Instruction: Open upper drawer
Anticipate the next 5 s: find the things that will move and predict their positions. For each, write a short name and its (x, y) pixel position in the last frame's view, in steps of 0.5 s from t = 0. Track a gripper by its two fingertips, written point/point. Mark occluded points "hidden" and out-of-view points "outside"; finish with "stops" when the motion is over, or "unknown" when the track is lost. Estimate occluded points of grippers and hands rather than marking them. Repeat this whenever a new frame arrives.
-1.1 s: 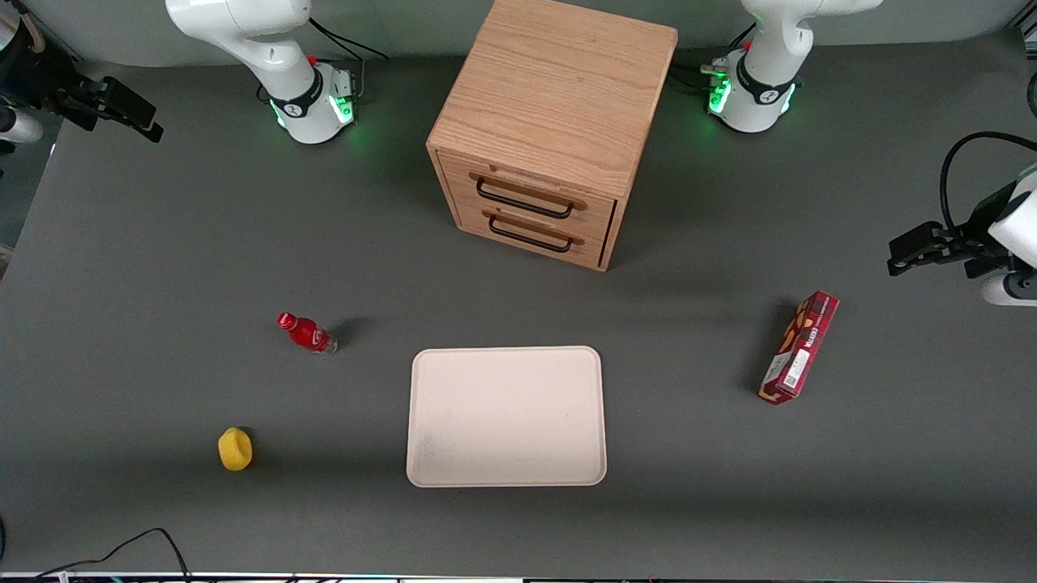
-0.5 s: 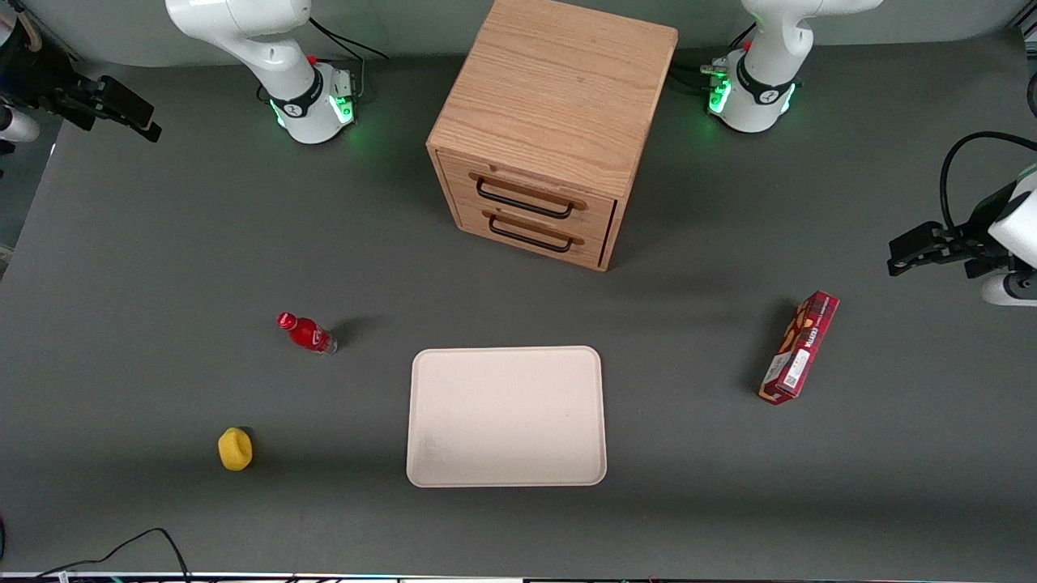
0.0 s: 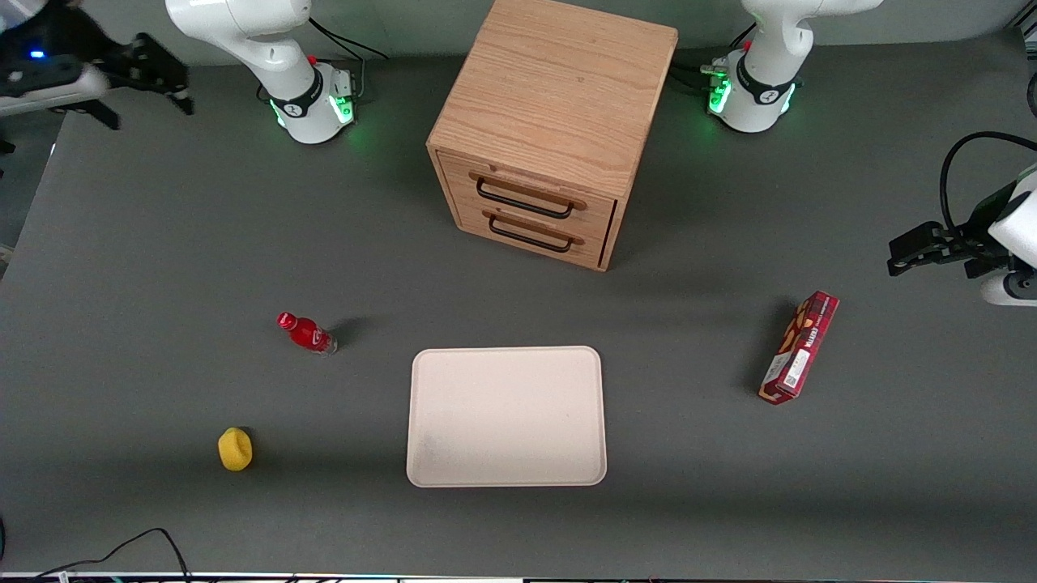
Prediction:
wooden upper drawer with black handle: (546, 130) (546, 130) (546, 130) (546, 130) (546, 130) (546, 130) (544, 134) (542, 141) (530, 170) (521, 195) (513, 219)
gripper: (121, 126)/(189, 113) (300, 151)/(348, 111) (424, 198)/(458, 152) (480, 228)/(509, 184) (492, 235)/(519, 191) (501, 238)/(527, 195) (501, 243)/(528, 201) (500, 252)/(526, 210) (482, 288)/(511, 248) (465, 315)/(494, 274) (454, 339)/(485, 300)

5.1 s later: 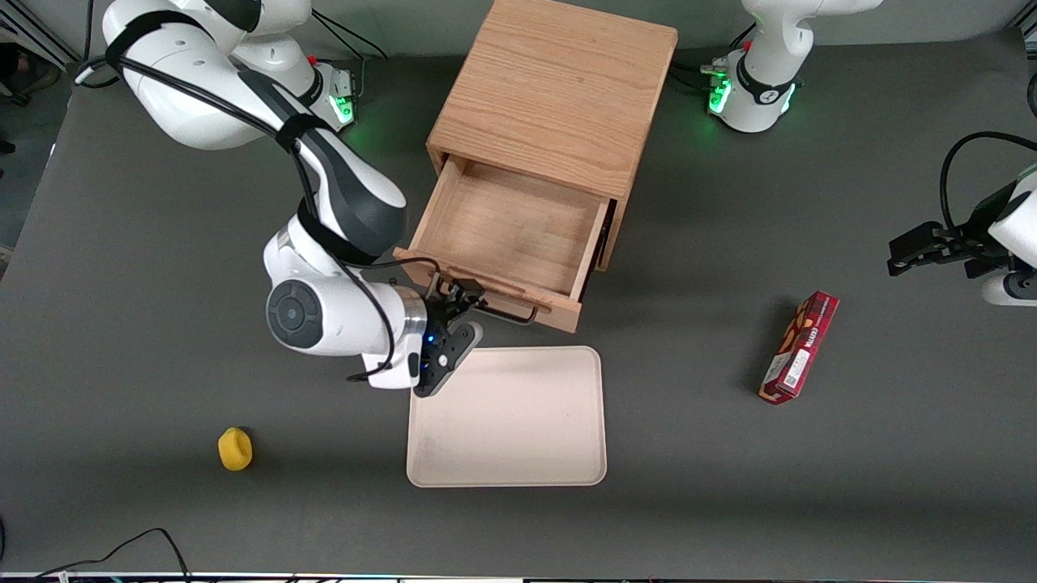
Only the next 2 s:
wooden upper drawer with black handle: (512, 222) (507, 236) (501, 250) stops
gripper: (452, 343)/(483, 304) (430, 372)/(461, 331) (409, 386)/(443, 343) (350, 334)/(403, 293) (209, 167)/(281, 159)

